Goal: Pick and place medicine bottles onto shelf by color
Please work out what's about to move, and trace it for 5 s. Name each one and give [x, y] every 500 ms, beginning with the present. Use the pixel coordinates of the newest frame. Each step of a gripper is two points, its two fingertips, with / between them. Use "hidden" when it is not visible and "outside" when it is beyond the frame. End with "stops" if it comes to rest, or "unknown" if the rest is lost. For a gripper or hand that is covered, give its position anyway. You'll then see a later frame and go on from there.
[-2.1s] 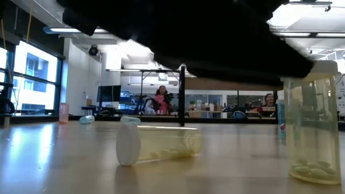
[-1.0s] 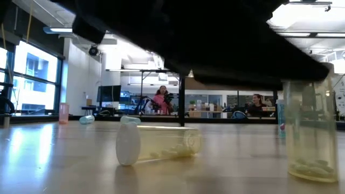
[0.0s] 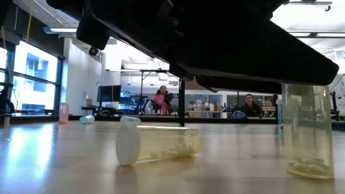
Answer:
yellow pill bottle with white cap: [307, 121] [286, 95] [264, 68] [243, 42] [204, 37] [189, 43] [194, 58] [195, 70] stops
robot's left gripper: [315, 93]/[340, 85] [306, 97]/[315, 93] [284, 74]/[288, 67] [241, 34]/[242, 29] [204, 31]/[206, 29] [189, 38]/[191, 36] [195, 54]/[197, 52] [196, 65]/[198, 64] [195, 66]/[197, 65] stops
robot's right gripper: [224, 34]/[228, 41] [224, 34]/[228, 41] [231, 17]/[234, 25] [237, 13]/[240, 21] stops

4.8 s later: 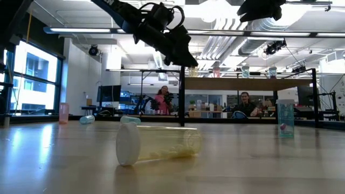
robot's left gripper: [194, 67]/[196, 66] [194, 67]/[196, 66] [192, 68]/[196, 67] [186, 57]/[190, 54] [179, 40]/[181, 36] [176, 62]/[177, 58] [177, 63]/[176, 58] [177, 62]/[176, 57] [177, 62]/[176, 57] [176, 64]/[175, 59] [175, 65]/[174, 60]
robot's right gripper: [237, 15]/[240, 21] [237, 15]/[240, 21] [237, 15]/[240, 21] [237, 15]/[240, 21] [245, 19]/[246, 27] [268, 42]/[267, 49] [286, 58]/[280, 63] [296, 83]/[286, 85] [290, 96]/[280, 95] [286, 100]/[278, 97] [287, 114]/[279, 108]

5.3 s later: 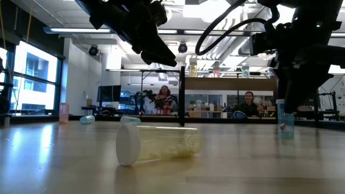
teal pill bottle with white cap: [286, 119] [285, 115] [249, 65] [246, 39] [251, 36] [252, 49] [253, 62] [253, 70] stops
robot's left gripper: [175, 65]/[174, 60] [164, 56]/[163, 51] [150, 47]/[148, 42] stops
robot's right gripper: [286, 113]/[280, 109] [286, 108]/[281, 106] [249, 57]/[249, 59] [243, 31]/[245, 34] [251, 35]/[255, 37] [253, 54]/[257, 54] [251, 68]/[255, 67] [251, 70]/[255, 69] stops

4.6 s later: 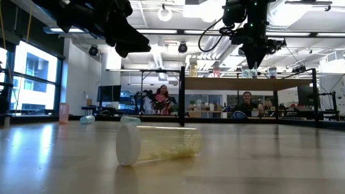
robot's right gripper: [252, 70]/[256, 69] [250, 70]/[256, 70] [243, 59]/[250, 59] [245, 45]/[249, 47] [261, 47]/[263, 51] [277, 59]/[276, 64] [294, 58]/[291, 63] [317, 40]/[309, 49] outside/[340, 46] outside outside

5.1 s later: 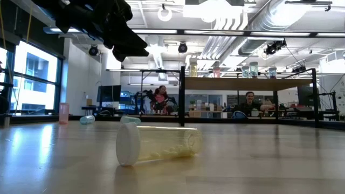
blue pill bottle with white cap: hidden hidden hidden hidden hidden hidden hidden [278, 27] [278, 26] [279, 33] [282, 47]
robot's right gripper: outside outside outside outside outside [333, 50]/[333, 53] [280, 33]/[285, 34] [272, 20]/[276, 22] [279, 21]/[284, 22] [275, 26]/[280, 27] [277, 47]/[283, 47]

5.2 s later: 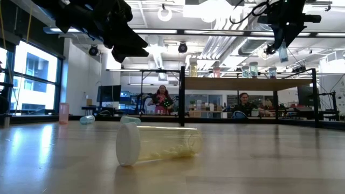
blue pill bottle with white cap: [282, 52] [284, 63] [283, 65] [282, 68] stops
robot's left gripper: [148, 54]/[147, 47] [148, 54]/[147, 47] [148, 54]/[147, 47] [148, 54]/[147, 47] [148, 54]/[147, 47] [148, 55]/[147, 47] [137, 60]/[135, 52] [104, 85]/[106, 82] [71, 96]/[74, 96] [53, 100]/[58, 102] [55, 104]/[64, 105]
robot's right gripper: [278, 49]/[284, 48] [280, 59]/[286, 59] [275, 67]/[281, 67] [276, 68]/[282, 68] [277, 68]/[284, 67] [276, 67]/[285, 66] [269, 51]/[277, 51] [263, 43]/[270, 45] [258, 46]/[264, 49] [254, 43]/[260, 47] [252, 42]/[258, 45]

